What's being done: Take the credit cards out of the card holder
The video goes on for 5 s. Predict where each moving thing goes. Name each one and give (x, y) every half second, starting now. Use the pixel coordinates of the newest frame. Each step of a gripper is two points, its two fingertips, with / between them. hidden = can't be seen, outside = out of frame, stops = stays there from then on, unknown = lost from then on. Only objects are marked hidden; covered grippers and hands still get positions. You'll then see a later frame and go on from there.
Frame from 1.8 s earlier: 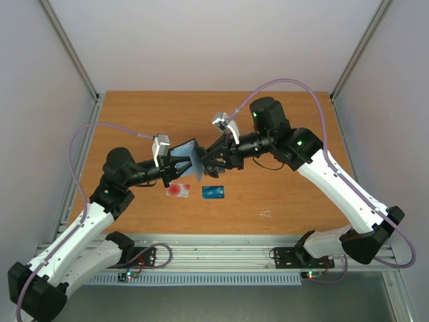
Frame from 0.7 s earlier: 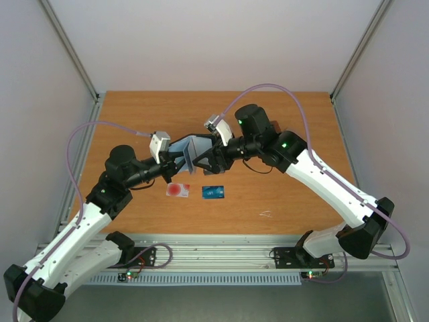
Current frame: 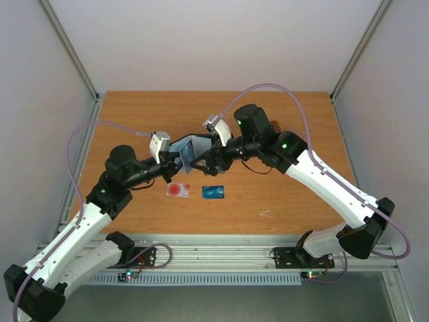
black card holder with clear sleeves: (192, 153) (203, 154) (212, 157) (211, 167) (204, 159) (194, 143) (200, 148) (200, 150) stops
blue credit card: (187, 156) (198, 158) (207, 160) (202, 171) (198, 164) (193, 151) (197, 156) (199, 160) stops
robot's left gripper: (192, 152)/(192, 153) (193, 152)/(194, 154) (193, 155)/(198, 172) (196, 161)/(199, 178) (197, 168)/(198, 169) (190, 154)/(190, 155) (196, 161)/(196, 162) (196, 165)/(197, 166) stops
robot's right gripper: (193, 169)/(199, 143) (204, 151)/(204, 150) (222, 156)/(222, 156) (218, 167)/(218, 167) (219, 166)/(221, 152) (217, 156)/(220, 147) (204, 159)/(204, 151) (210, 153)/(211, 145) (207, 161)/(206, 156) (204, 161)/(204, 160) (207, 161)/(207, 160)

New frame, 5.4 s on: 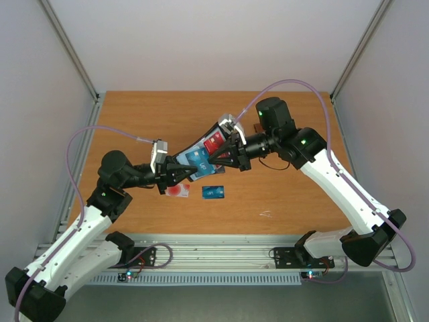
black card holder with clear sleeves: (202, 152) (203, 154) (198, 147) (158, 149) (155, 150) (153, 151) (152, 152) (180, 153) (200, 166) (215, 163) (233, 152)
blue credit card: (200, 162) (204, 162) (222, 150) (224, 199) (220, 197) (215, 195) stops
robot's left gripper: (197, 166)/(197, 167) (197, 166)/(197, 167) (193, 159)/(193, 160) (157, 157)/(158, 157) (152, 158)/(153, 158) (152, 159)/(153, 159) (152, 159)/(153, 159) (175, 158)/(176, 158) (197, 176)/(197, 177) (200, 175)/(200, 177) (180, 156)/(192, 164)
robot's right gripper: (209, 160)/(209, 160) (213, 159)/(213, 159) (229, 149)/(229, 149) (224, 196)/(224, 196) (215, 199)/(215, 199) (212, 192)/(212, 192) (212, 184)/(209, 178) (224, 150)/(230, 132) (218, 165)/(221, 139) (219, 163)/(217, 152) (240, 146)/(240, 146)

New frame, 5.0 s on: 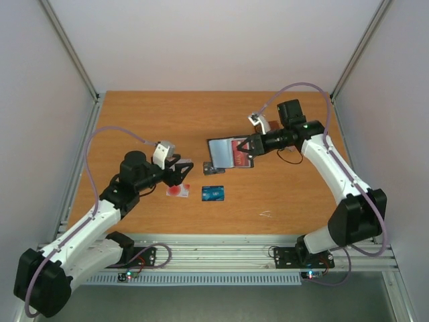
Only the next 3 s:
black card holder with clear sleeves: (231, 152) (253, 168) (263, 177) stops
robot's left gripper: (181, 156)/(193, 164) (165, 157)/(183, 165) (139, 159)/(163, 159) (118, 161)/(143, 157) (117, 160)/(141, 154) (125, 146)/(149, 145) (125, 145)/(149, 144)
robot's right gripper: (238, 146)/(238, 146) (264, 163)/(269, 163) (288, 139)/(311, 135) (285, 157)/(309, 152) (283, 155)/(306, 150) (282, 149)/(304, 143) (281, 149)/(304, 143)

